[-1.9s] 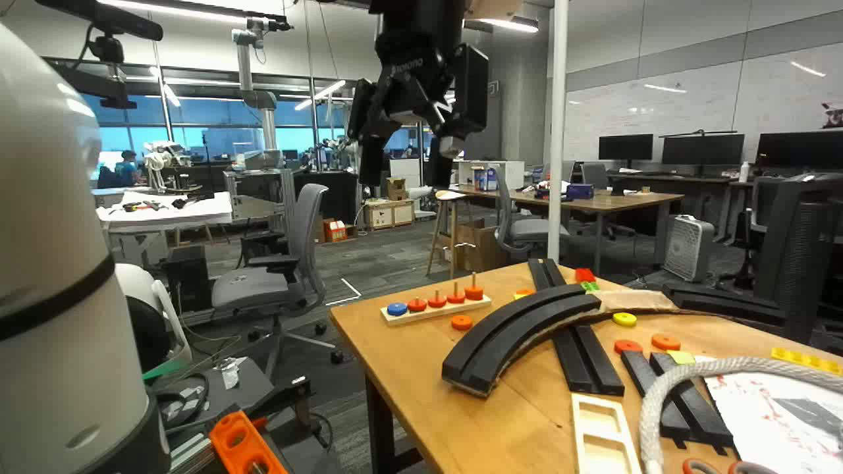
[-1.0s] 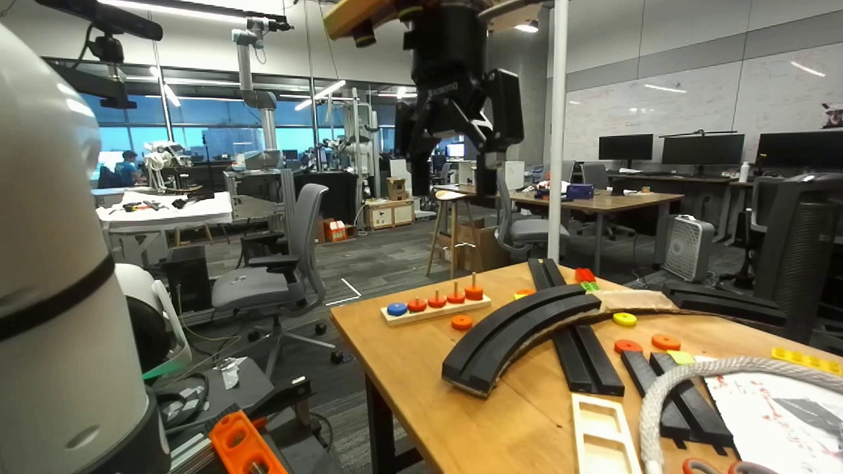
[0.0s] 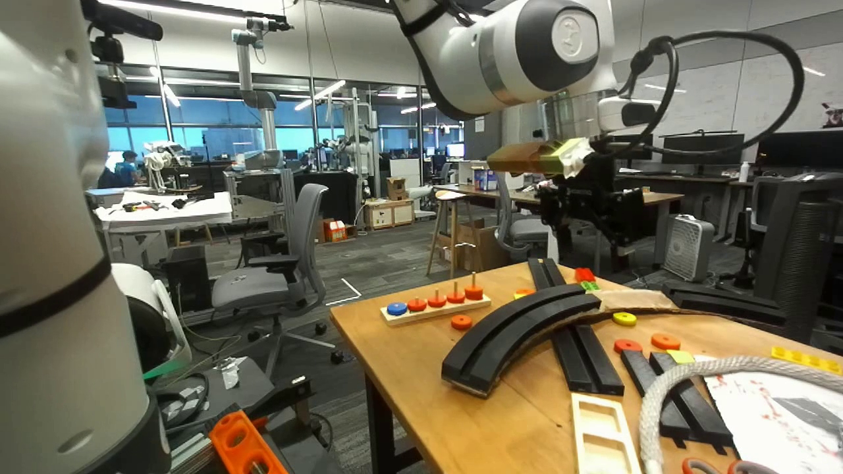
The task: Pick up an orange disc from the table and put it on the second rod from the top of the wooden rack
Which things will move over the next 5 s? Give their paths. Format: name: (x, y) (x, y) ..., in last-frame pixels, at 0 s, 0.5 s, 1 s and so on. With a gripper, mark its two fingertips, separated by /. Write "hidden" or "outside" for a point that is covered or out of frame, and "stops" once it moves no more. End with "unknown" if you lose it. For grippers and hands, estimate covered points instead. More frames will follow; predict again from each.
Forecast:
orange disc: (665, 342) (665, 342) (665, 342) (665, 342) (665, 342) (665, 342) (665, 342) (665, 342) (663, 341) (653, 327) (612, 292)
gripper: (617, 271)/(566, 256) (657, 294)/(609, 273) (677, 319)/(631, 295) (691, 342)/(644, 314) (691, 354)/(644, 324) (696, 352)/(648, 322) (694, 353)/(646, 323) (692, 357)/(643, 326) (684, 355)/(653, 335) (674, 345)/(653, 332) (639, 287)/(617, 279)

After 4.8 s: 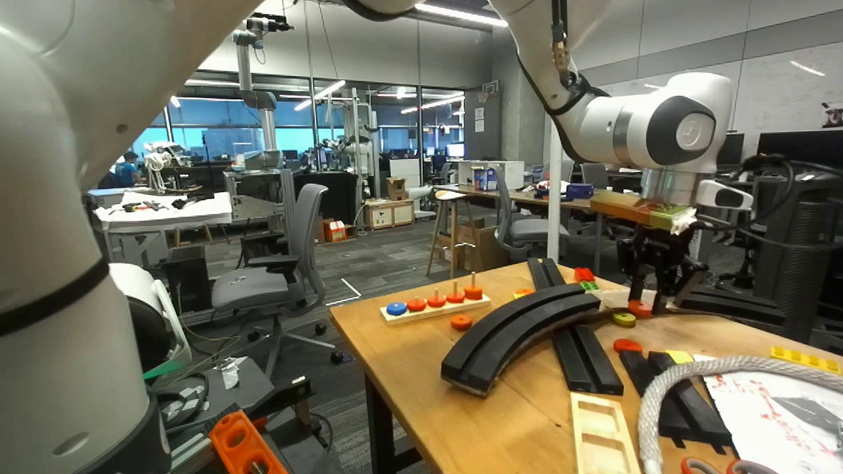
orange disc: (640, 309) (569, 265) (509, 249) (475, 257) (458, 264) (449, 269) (449, 273) (449, 276) stops
gripper: (658, 315)/(636, 305) (592, 256)/(572, 252) (519, 249)/(499, 246) (486, 259)/(467, 256) (468, 266)/(449, 263) (460, 270)/(441, 268) (459, 274)/(440, 271) (460, 277)/(441, 274) (462, 278)/(443, 276) stops

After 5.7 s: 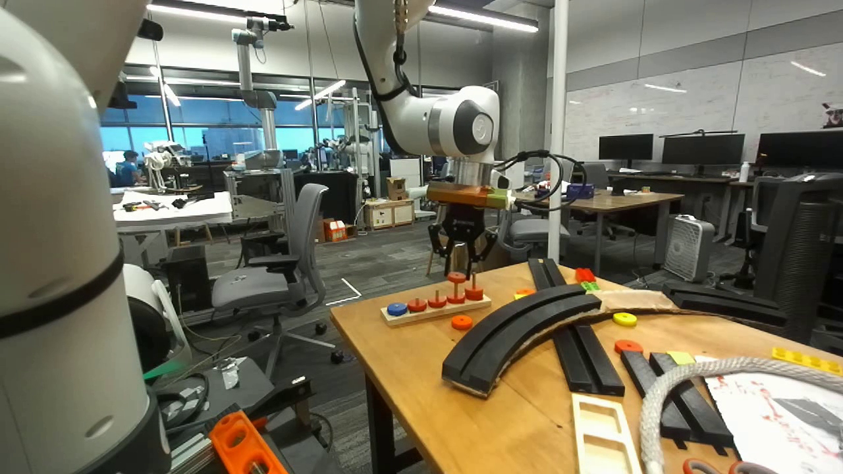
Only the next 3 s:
orange disc: (456, 278) (455, 281) (454, 287) (454, 293) stops
gripper: (468, 278)/(449, 275) (466, 283)/(447, 280) (468, 286)/(440, 281) (482, 279)/(440, 272) (492, 232)/(451, 229) (487, 215)/(453, 212) (479, 207)/(441, 205)

